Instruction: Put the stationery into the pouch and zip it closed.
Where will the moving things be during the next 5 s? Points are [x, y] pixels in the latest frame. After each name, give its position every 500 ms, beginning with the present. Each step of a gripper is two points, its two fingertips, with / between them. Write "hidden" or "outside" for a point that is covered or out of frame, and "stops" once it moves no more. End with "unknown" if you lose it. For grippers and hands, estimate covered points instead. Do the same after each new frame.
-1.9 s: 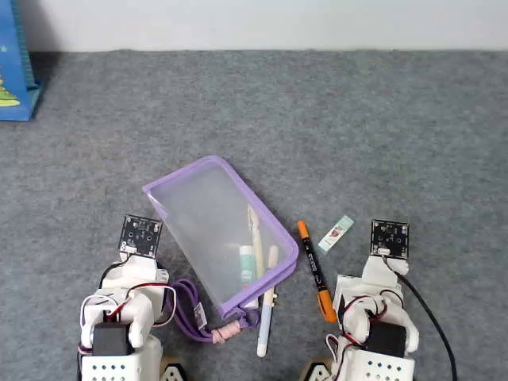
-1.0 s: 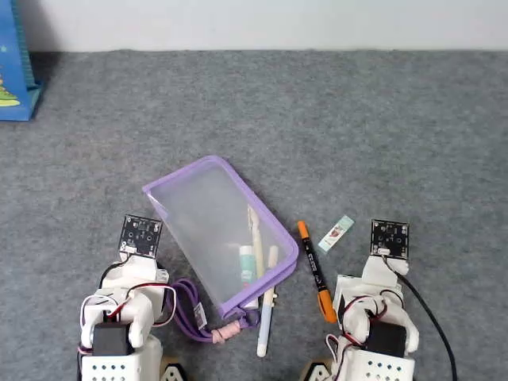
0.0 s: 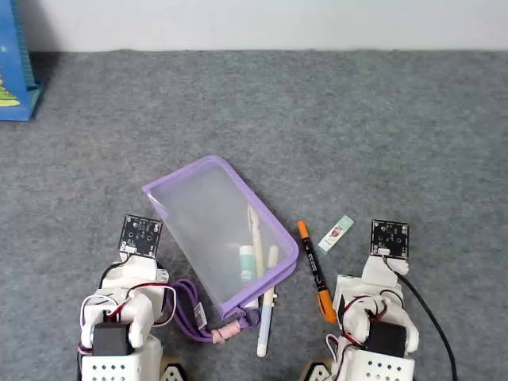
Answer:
purple mesh zipper pouch: [221, 233] [221, 233] [221, 233] [221, 233] [221, 233] [221, 233] [221, 233] [193, 203] [184, 195] stops
left gripper: [144, 264]/[151, 265] [149, 264]/[156, 266] [156, 265]/[163, 268] [141, 263]/[148, 264] [133, 264]/[140, 264] [121, 265]/[128, 265] stops
right gripper: [361, 278]/[367, 278] [361, 278]/[367, 278] [358, 278]/[364, 278] [346, 277]/[352, 276] [338, 252]/[345, 251] [292, 267]/[299, 263] [282, 275]/[289, 271] [259, 250]/[268, 245] [243, 256]/[259, 246] [222, 283]/[250, 268] [214, 298]/[246, 279]

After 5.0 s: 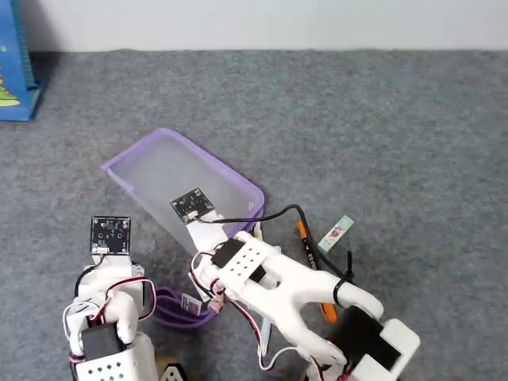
purple mesh zipper pouch: [184, 194] [184, 194] [184, 194] [184, 194] [184, 189] [187, 190] [186, 189] [184, 186] [177, 179] [186, 183] [191, 185]
cream and pale blue pen: [268, 301] [277, 302] [282, 303] stops
left gripper: [121, 265]/[128, 265] [121, 265]/[128, 265] [121, 265]/[128, 265] [121, 265]/[128, 265] [109, 254]/[147, 247] [137, 239]/[194, 245] [147, 235]/[207, 244] [151, 234]/[210, 243] [155, 233]/[193, 236] [143, 234]/[161, 234] [135, 234]/[141, 232]
right gripper: [214, 298]/[246, 279] [228, 301]/[253, 283] [230, 298]/[245, 288] [226, 293]/[237, 286] [216, 261]/[229, 251] [214, 253]/[228, 242] [214, 253]/[229, 242] [215, 253]/[230, 242] [209, 261]/[225, 249] [227, 249]/[243, 239] [249, 236]/[264, 227]

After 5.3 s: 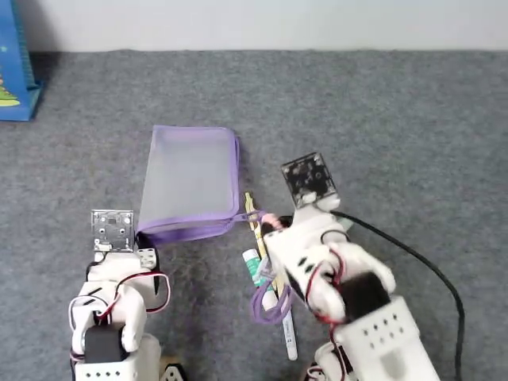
purple mesh zipper pouch: [190, 184] [209, 192] [227, 201] [232, 205] [225, 207] [199, 205] [172, 204] [167, 207] stops
orange and black marker: hidden hidden [317, 272] [317, 272] [317, 272] [317, 272] hidden hidden [317, 272] [315, 275] [306, 277]
left gripper: [135, 233]/[141, 232] [133, 233]/[155, 234] [131, 233]/[169, 235] [131, 233]/[172, 238] [132, 231]/[164, 239] [127, 234]/[143, 240] [115, 235]/[126, 238] [111, 229]/[120, 235] [110, 229]/[120, 235] [113, 233]/[122, 240] [109, 228]/[118, 235]
right gripper: [264, 227]/[280, 217] [253, 238]/[269, 228] [243, 249]/[258, 238] [245, 254]/[260, 243] [249, 259]/[264, 247] [258, 258]/[282, 241] [271, 252]/[309, 231] [281, 251]/[318, 234] [294, 250]/[325, 238] [300, 253]/[316, 246] [288, 247]/[300, 242]

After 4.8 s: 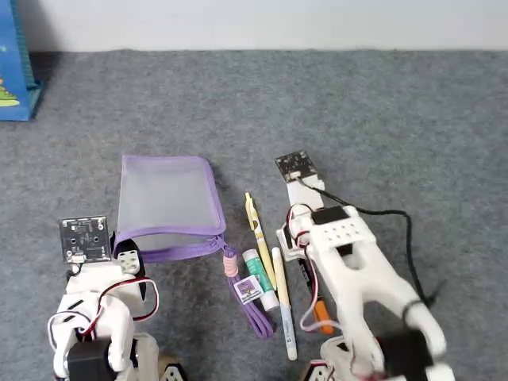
purple mesh zipper pouch: [168, 208] [161, 213] [182, 209] [197, 202] [203, 202] [203, 202] [201, 202] [193, 203] stops
orange and black marker: [310, 283] [300, 268] [277, 231] [250, 200] [214, 183] [213, 202] [209, 202] [206, 202] [206, 195] stops
left gripper: [113, 233]/[122, 240] [103, 222]/[113, 227] [125, 206]/[134, 210] [144, 200]/[151, 203] [148, 200]/[155, 203] [148, 201]/[155, 204] [145, 201]/[152, 204] [133, 200]/[141, 203] stops
right gripper: [294, 255]/[306, 250] [278, 237]/[291, 229] [252, 199]/[268, 191] [237, 177]/[254, 165] [202, 158]/[218, 146] [217, 172]/[241, 156] [280, 188]/[313, 175] [313, 217]/[350, 213] [326, 221]/[361, 227] [328, 221]/[358, 229] [328, 223]/[355, 230]

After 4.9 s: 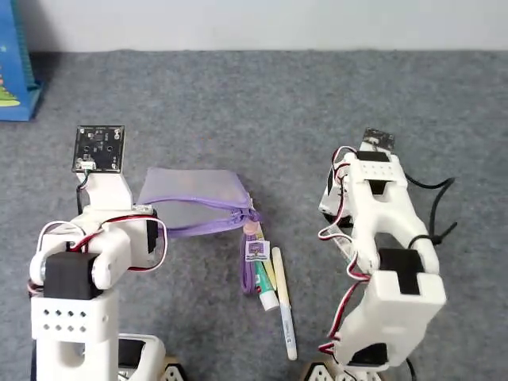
purple mesh zipper pouch: [195, 202] [195, 202] [195, 202] [195, 202] [195, 202] [195, 202] [195, 201] [193, 201] [190, 201] [185, 201] [181, 202]
orange and black marker: [206, 195] [206, 195] [206, 195] [206, 195] [206, 195] [206, 195] hidden hidden [201, 195] [197, 196] [192, 196]
mint green eraser: hidden hidden hidden hidden hidden [252, 183] [215, 190] [186, 200] [183, 188] [178, 180] [175, 179]
left gripper: [136, 202]/[144, 205] [136, 203]/[144, 205] [136, 203]/[144, 206] [136, 203]/[144, 206] [136, 203]/[144, 206] [136, 203]/[144, 206] [137, 203]/[145, 205] [135, 202]/[143, 205] [132, 202]/[140, 205] [126, 202]/[134, 204] [120, 202]/[128, 204]
right gripper: [329, 221]/[356, 231] [326, 228]/[354, 225] [321, 238]/[347, 225] [319, 234]/[338, 221] [291, 214]/[309, 203] [246, 190]/[268, 178] [202, 191]/[222, 178] [174, 201]/[191, 187] [187, 211]/[217, 185] [238, 229]/[276, 207] [269, 249]/[306, 234]

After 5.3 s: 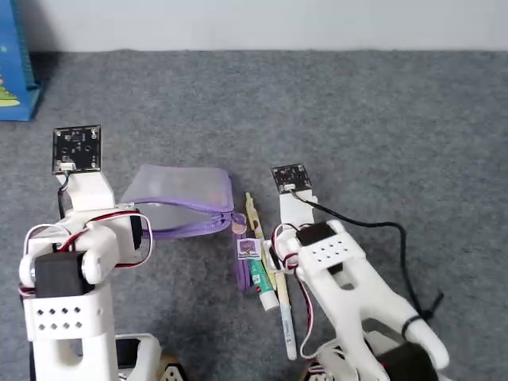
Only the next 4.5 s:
cream and pale blue pen: [284, 303] [283, 304] [284, 305] [285, 307] [286, 301] [274, 270] [229, 245] [194, 206] [200, 191] [188, 197]
right gripper: [271, 260]/[304, 246] [259, 262]/[292, 246] [268, 264]/[294, 252] [276, 268]/[294, 259] [275, 260]/[286, 255] [260, 232]/[273, 226] [215, 218]/[233, 204] [187, 186]/[206, 171] [193, 173]/[211, 160] [216, 192]/[243, 172]

